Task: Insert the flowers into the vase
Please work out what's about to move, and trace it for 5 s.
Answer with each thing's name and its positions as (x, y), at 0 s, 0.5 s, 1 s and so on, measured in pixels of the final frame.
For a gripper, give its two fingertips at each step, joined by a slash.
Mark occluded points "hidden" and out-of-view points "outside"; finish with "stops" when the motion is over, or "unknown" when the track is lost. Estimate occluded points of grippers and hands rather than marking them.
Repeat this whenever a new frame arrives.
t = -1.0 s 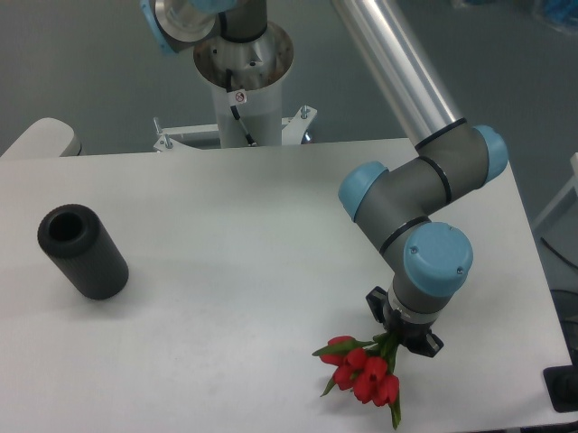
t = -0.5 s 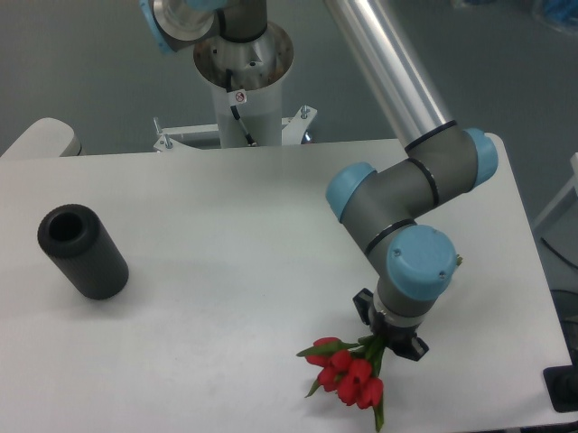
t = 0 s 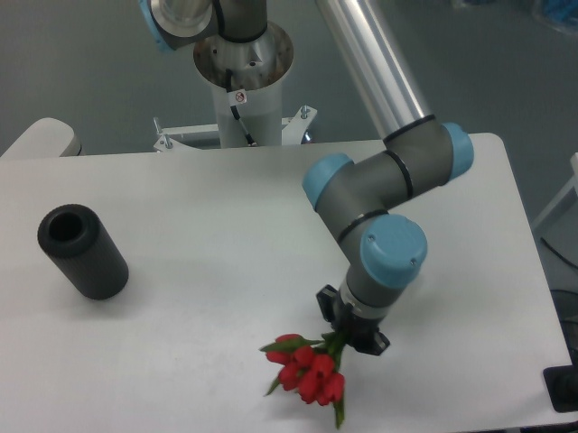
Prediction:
red tulip bouquet: (341, 338) (264, 333) (166, 311) (69, 290) (23, 247) (12, 218) (8, 211) (10, 204) (23, 195) (38, 202) (50, 207)
gripper: (341, 338)/(341, 338) (272, 330)/(272, 330) (170, 325)/(170, 325) (66, 298)/(66, 298) (7, 253)/(7, 253) outside outside outside (16, 208)/(15, 199) (36, 217)/(33, 203) (54, 227)/(48, 206)

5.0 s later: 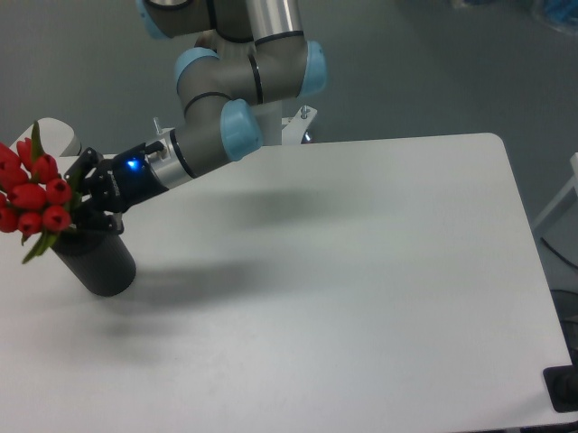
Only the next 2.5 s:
red tulip bouquet: (50, 207) (57, 217) stops
gripper: (54, 227)/(48, 206) (98, 246)/(79, 196) (147, 252)/(121, 204) (237, 265)/(198, 222) (385, 301)/(338, 271) (448, 330)/(411, 295)

